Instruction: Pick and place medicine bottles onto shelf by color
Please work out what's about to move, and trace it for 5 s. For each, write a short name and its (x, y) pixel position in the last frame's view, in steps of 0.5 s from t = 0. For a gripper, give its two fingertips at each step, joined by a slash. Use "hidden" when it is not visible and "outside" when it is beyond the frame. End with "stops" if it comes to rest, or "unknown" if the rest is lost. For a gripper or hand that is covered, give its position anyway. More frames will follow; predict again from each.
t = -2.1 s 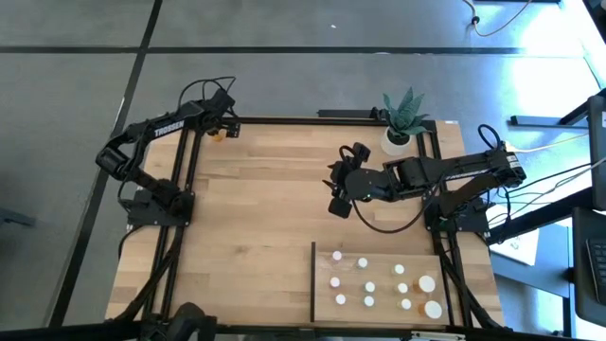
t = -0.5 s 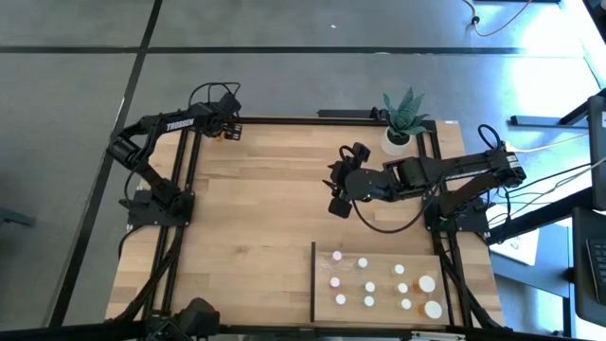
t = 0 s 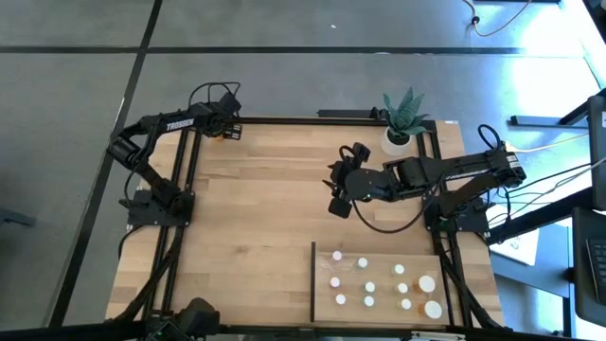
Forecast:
orange bottle with white cap: (218, 134) (219, 133) (225, 135) hidden hidden (290, 185) (293, 195) stops
robot's left gripper: (211, 129)/(223, 132) (213, 130)/(224, 133) (223, 133)/(233, 138) (248, 144)/(256, 151) (272, 162)/(279, 172) (286, 176)/(291, 187) (289, 187)/(293, 198) (289, 186)/(294, 199) (289, 184)/(295, 201) (287, 176)/(293, 197) (262, 158)/(271, 178)

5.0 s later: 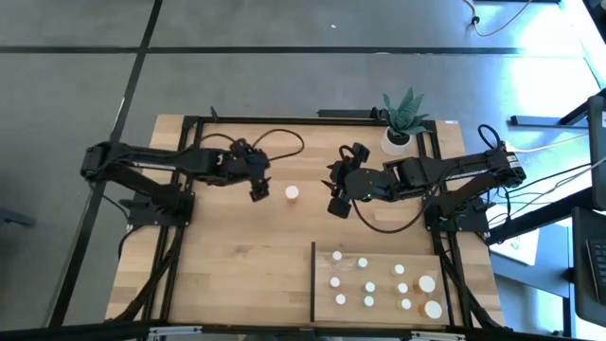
robot's left gripper: (262, 158)/(271, 178) (253, 150)/(264, 170) (251, 151)/(261, 171) (250, 151)/(260, 171) (250, 151)/(260, 172) (251, 156)/(257, 178) (253, 170)/(251, 192) stops
robot's right gripper: (322, 181)/(328, 168) (317, 181)/(322, 168) (316, 183)/(320, 169) (314, 189)/(316, 177) (306, 204)/(306, 183) (300, 203)/(300, 185) (298, 202)/(298, 184) (297, 202)/(298, 183) (294, 201)/(295, 182) stops

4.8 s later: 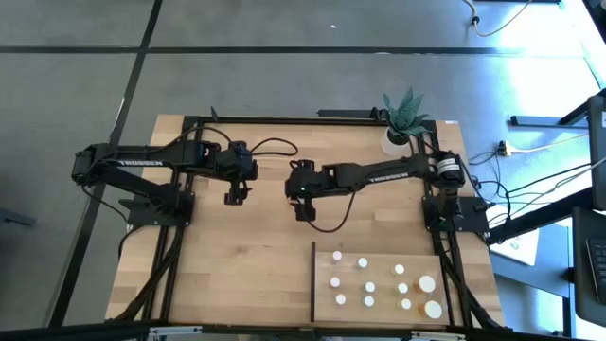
orange bottle with white cap: (292, 194) hidden hidden hidden hidden hidden hidden hidden hidden hidden (382, 221)
robot's left gripper: (253, 166)/(252, 188) (253, 166)/(252, 188) (253, 166)/(252, 188) (253, 166)/(252, 188) (253, 166)/(252, 188) (253, 166)/(252, 188) (253, 166)/(252, 188) (253, 166)/(252, 188) (253, 166)/(252, 188) (262, 170)/(259, 192) (268, 174)/(262, 196)
robot's right gripper: (291, 203)/(292, 181) (290, 202)/(291, 181) (291, 203)/(291, 183) (291, 201)/(292, 185) (291, 201)/(293, 185) (291, 201)/(293, 185) (291, 199)/(292, 186) (291, 195)/(292, 182) (307, 201)/(308, 187) (342, 204)/(347, 190) (379, 220)/(390, 209)

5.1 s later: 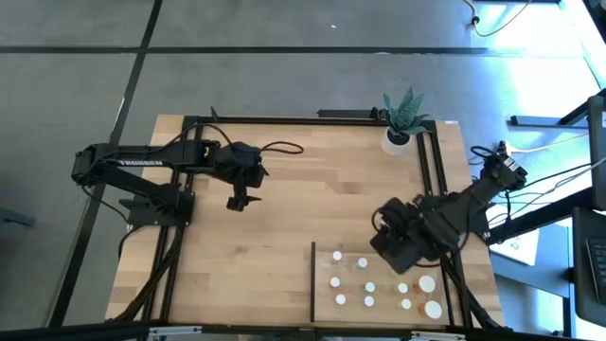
robot's left gripper: (268, 176)/(262, 199) (272, 184)/(263, 206) (272, 184)/(263, 206) (273, 190)/(261, 212) stops
robot's right gripper: (381, 224)/(392, 214) (397, 239)/(408, 229) (406, 249)/(416, 237) (421, 252)/(433, 243) (416, 257)/(428, 248) (413, 259)/(425, 251) (413, 262)/(425, 254) (410, 263)/(422, 254) (410, 263)/(421, 254) (410, 265)/(425, 255) (413, 267)/(428, 256)

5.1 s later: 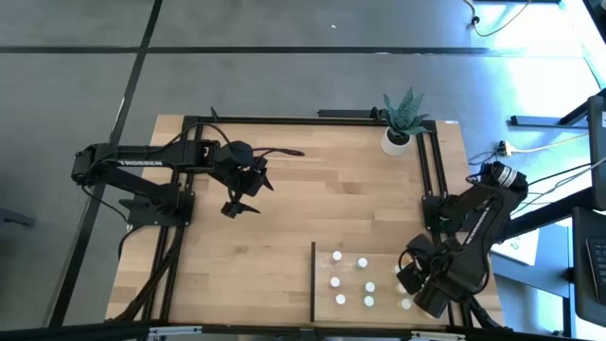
robot's left gripper: (273, 191)/(260, 212) (257, 179)/(248, 204) (223, 164)/(220, 189) (211, 162)/(208, 187) (211, 169)/(207, 193) (221, 174)/(216, 198) (238, 188)/(232, 211) (243, 192)/(238, 215) stops
robot's right gripper: (414, 265)/(429, 255) (385, 251)/(394, 232) (397, 214)/(404, 195) (399, 221)/(400, 201) (418, 242)/(407, 221) (429, 226)/(416, 207) (421, 242)/(408, 224) (412, 257)/(399, 241) stops

